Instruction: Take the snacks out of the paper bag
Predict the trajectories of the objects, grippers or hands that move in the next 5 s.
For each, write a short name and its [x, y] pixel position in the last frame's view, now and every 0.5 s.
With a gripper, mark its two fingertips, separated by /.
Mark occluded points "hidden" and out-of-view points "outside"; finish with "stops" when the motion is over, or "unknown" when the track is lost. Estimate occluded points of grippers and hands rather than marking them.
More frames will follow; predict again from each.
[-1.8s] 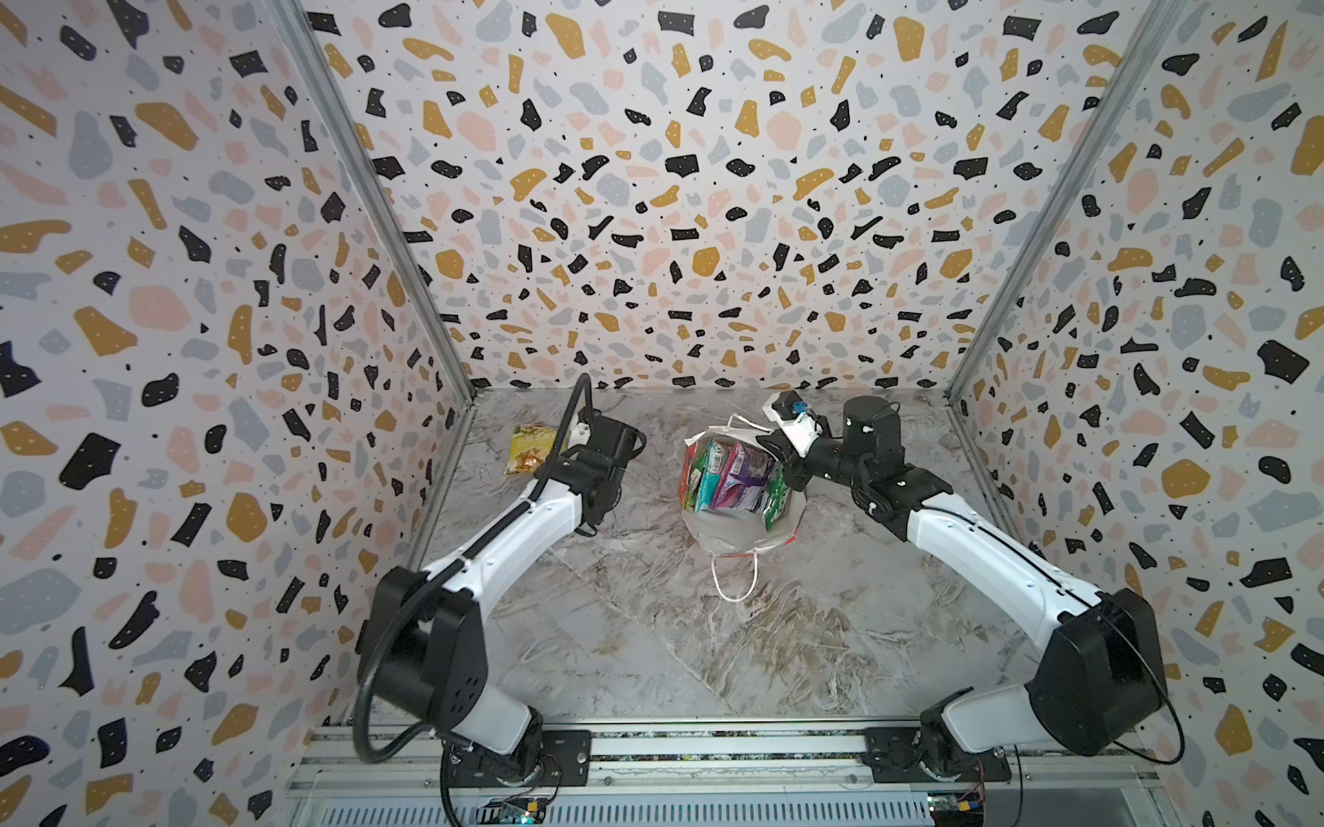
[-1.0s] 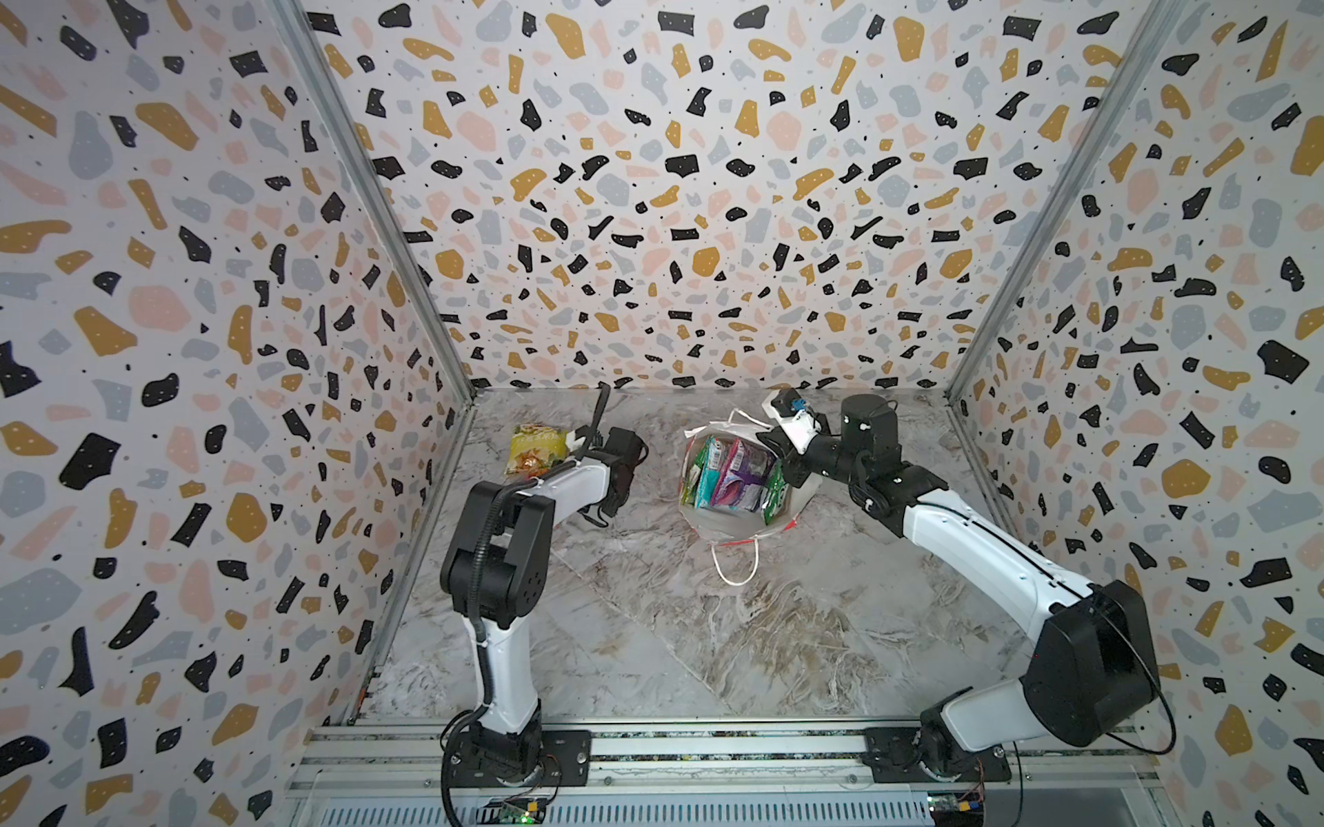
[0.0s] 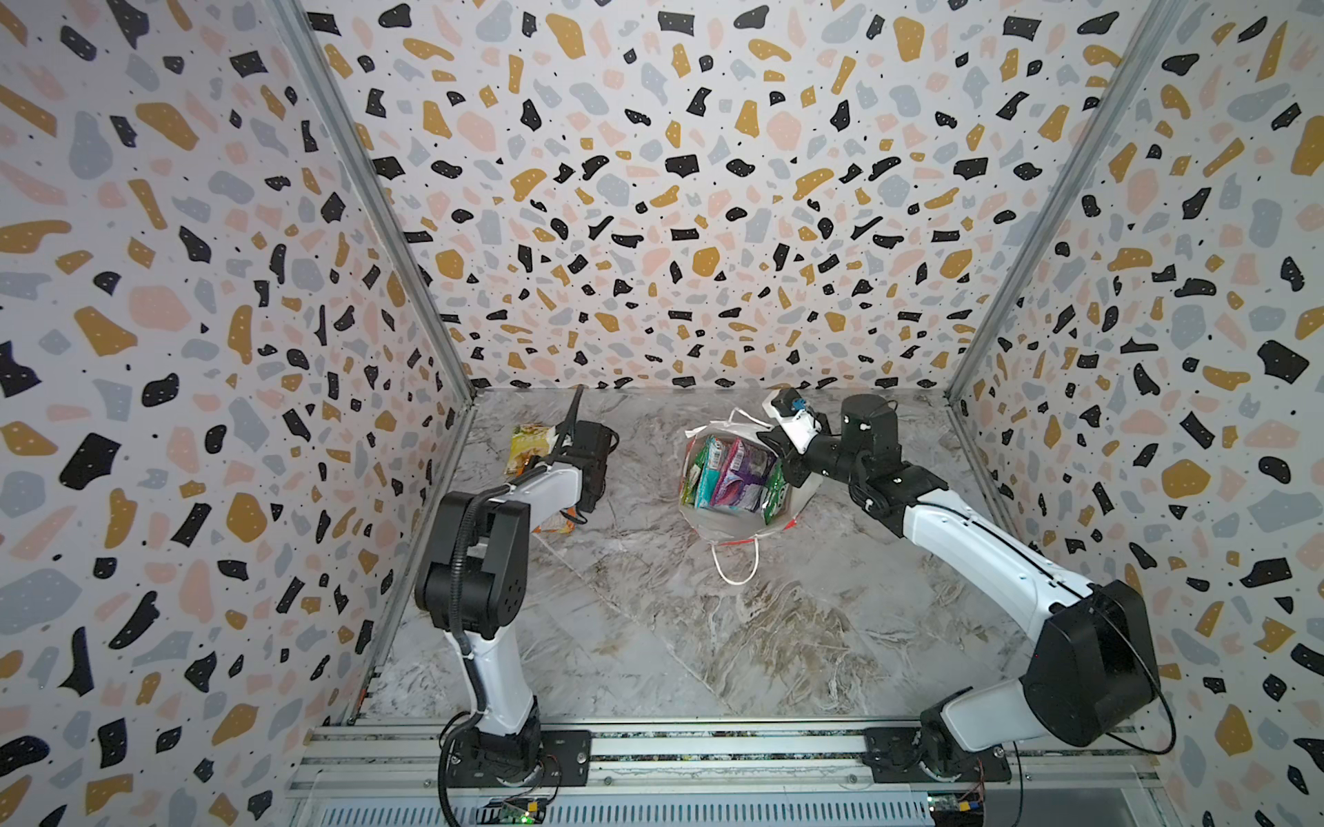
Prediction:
left gripper: [573, 496]/[581, 500] [570, 494]/[578, 499] [563, 490]/[572, 494] [566, 493]/[591, 500] [574, 498]/[601, 504] [576, 489]/[604, 494] [578, 481]/[607, 485] [652, 476]/[674, 485] [723, 492]/[744, 504] [741, 494]/[762, 507] [749, 489]/[770, 501]

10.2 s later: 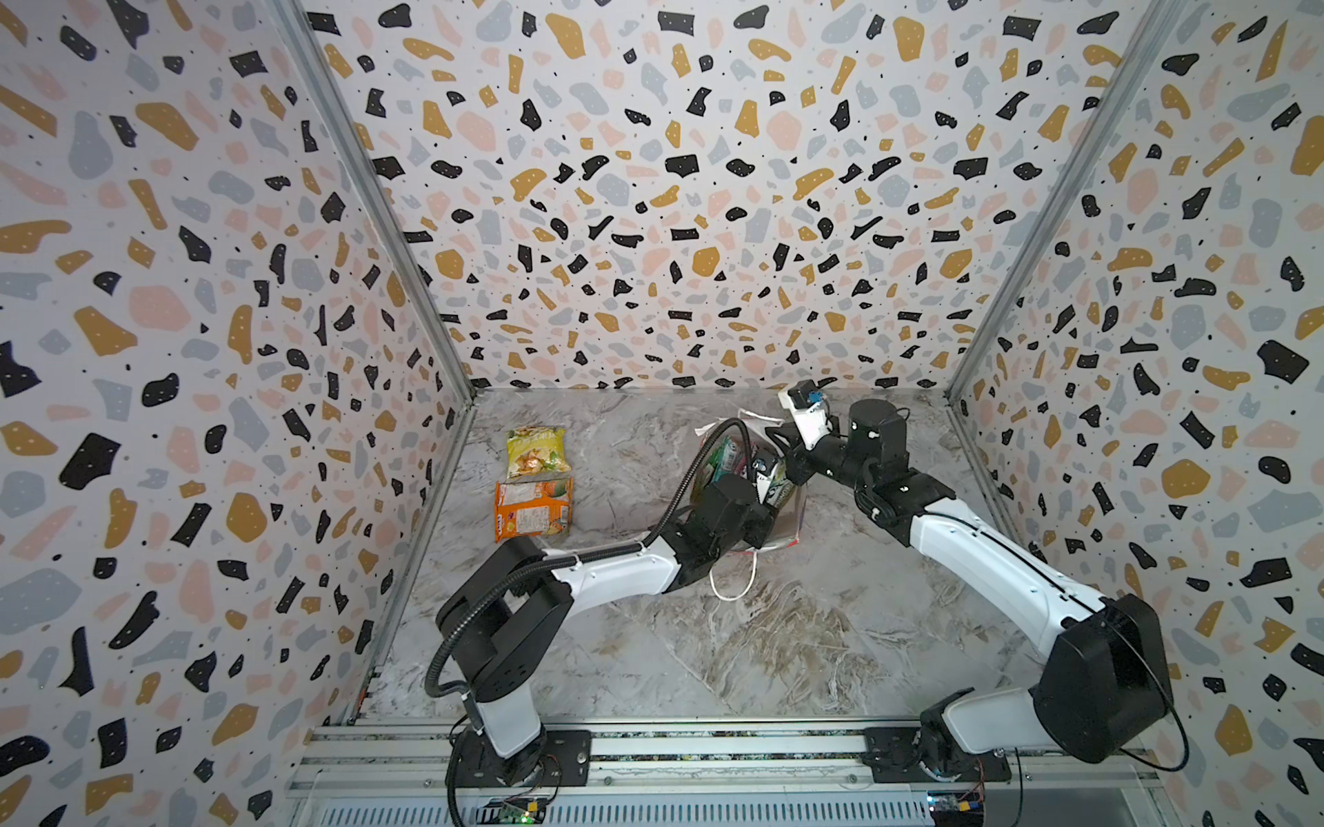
green and yellow snack packet: [772, 486] [763, 477] [738, 464] [671, 430] [637, 425] [618, 430] [614, 442] [616, 448] [610, 450] stops
left gripper: [763, 492]/[770, 498] [749, 490]/[755, 497] [720, 483]/[726, 490] [648, 447]/[654, 453] [622, 433]/[628, 439] [611, 429]/[617, 435] [604, 434]/[608, 440] [600, 440]/[604, 446] [593, 446]/[597, 452] [582, 451]/[592, 455] [595, 443]/[609, 441]

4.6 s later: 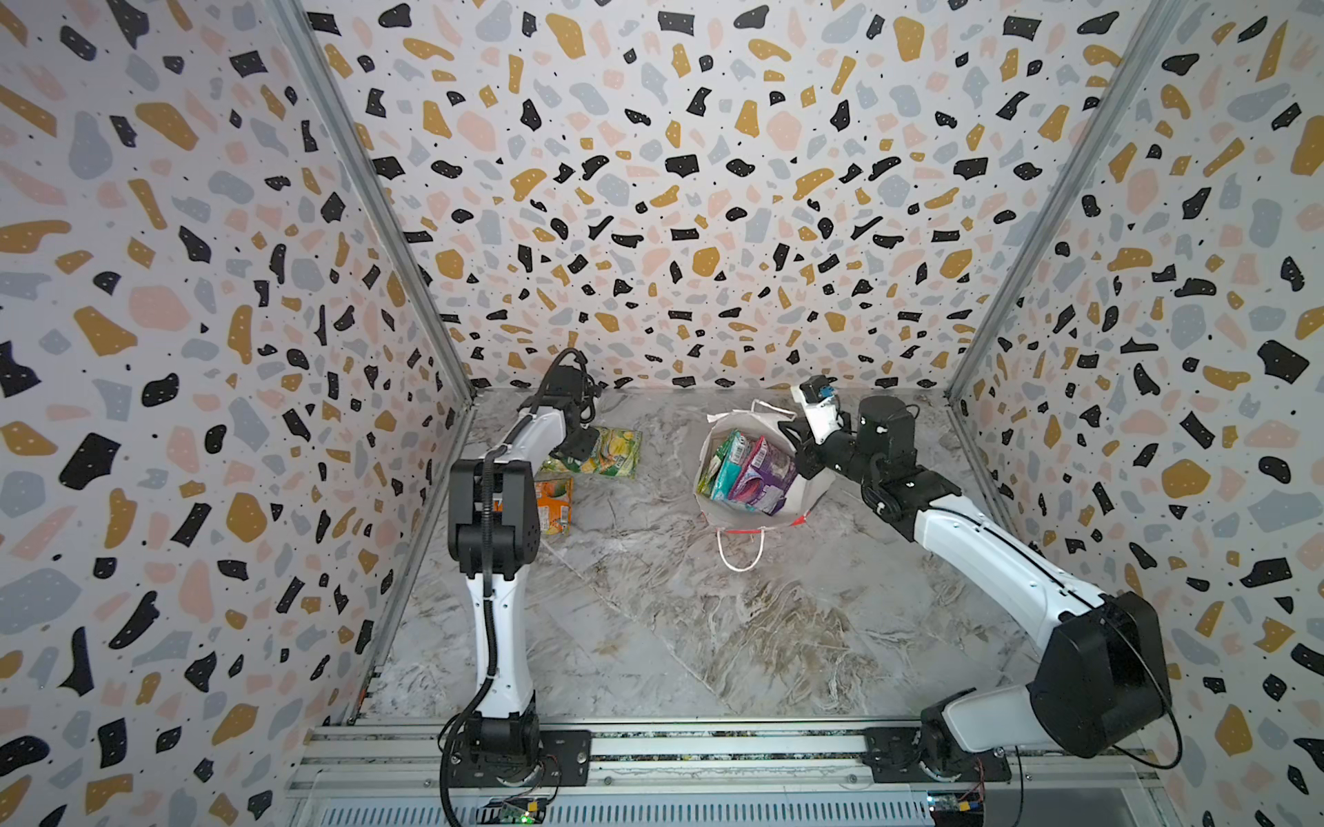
white paper bag: [757, 473] [756, 473] [755, 474] [750, 484] [747, 498] stops
left gripper: [577, 453]/[592, 455] [601, 440]/[616, 436] [632, 433]/[649, 423] [685, 464]/[704, 461] [721, 487]/[740, 496] [733, 493]/[752, 505] [738, 492]/[757, 505] [743, 488]/[762, 500] stops
right gripper: [780, 422]/[784, 426] [778, 423]/[782, 427] [773, 425]/[777, 429] [761, 434]/[765, 438] [760, 448]/[764, 452] stops

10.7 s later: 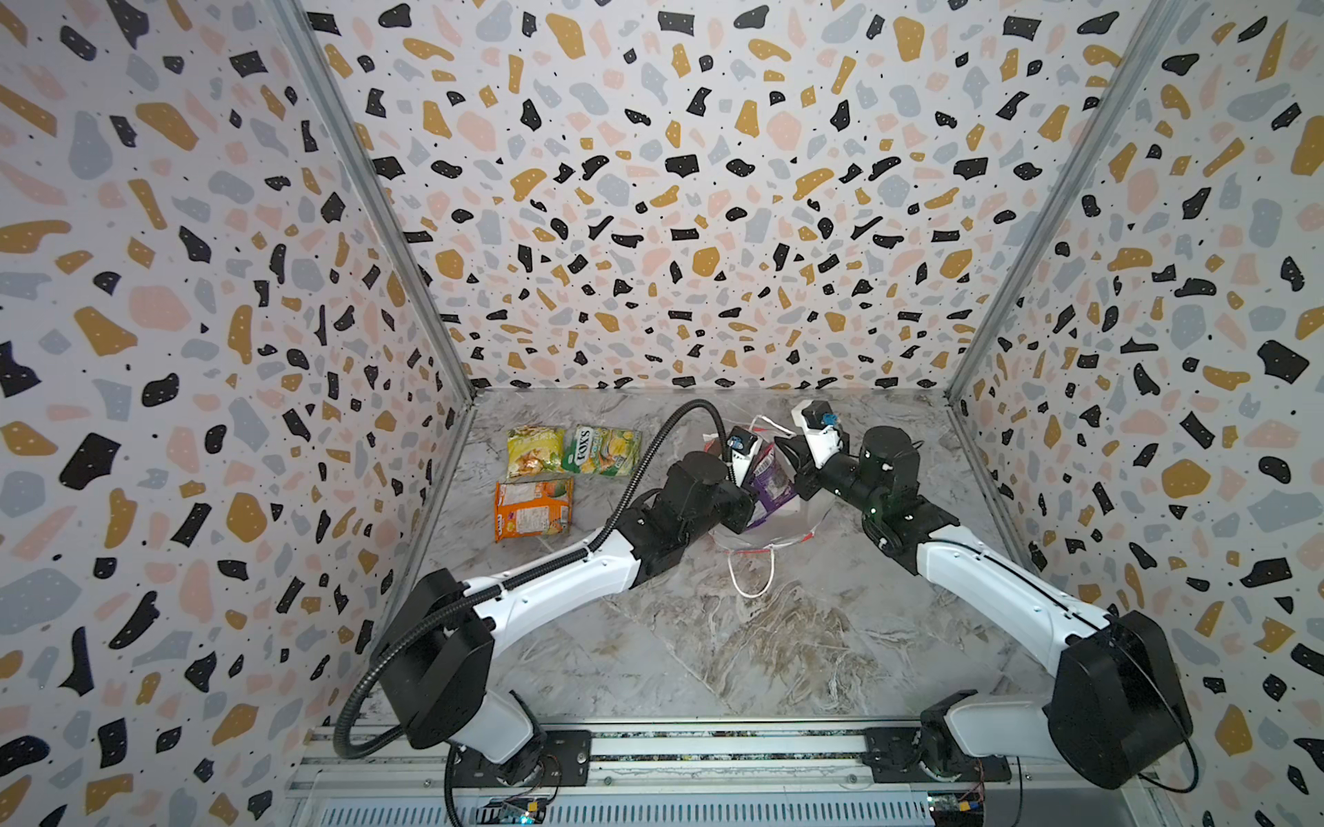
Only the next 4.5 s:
purple snack packet: [765, 482] [765, 478] [734, 459] [654, 438] [609, 499] [609, 516] stops
left gripper: [747, 484]/[753, 490] [743, 482]/[749, 488] [697, 469]/[703, 476] [628, 447]/[634, 453] [599, 488]/[607, 492] [601, 505]/[609, 509] [604, 508]/[612, 512] [600, 509]/[609, 513] [592, 509]/[600, 513] [579, 500]/[602, 507]

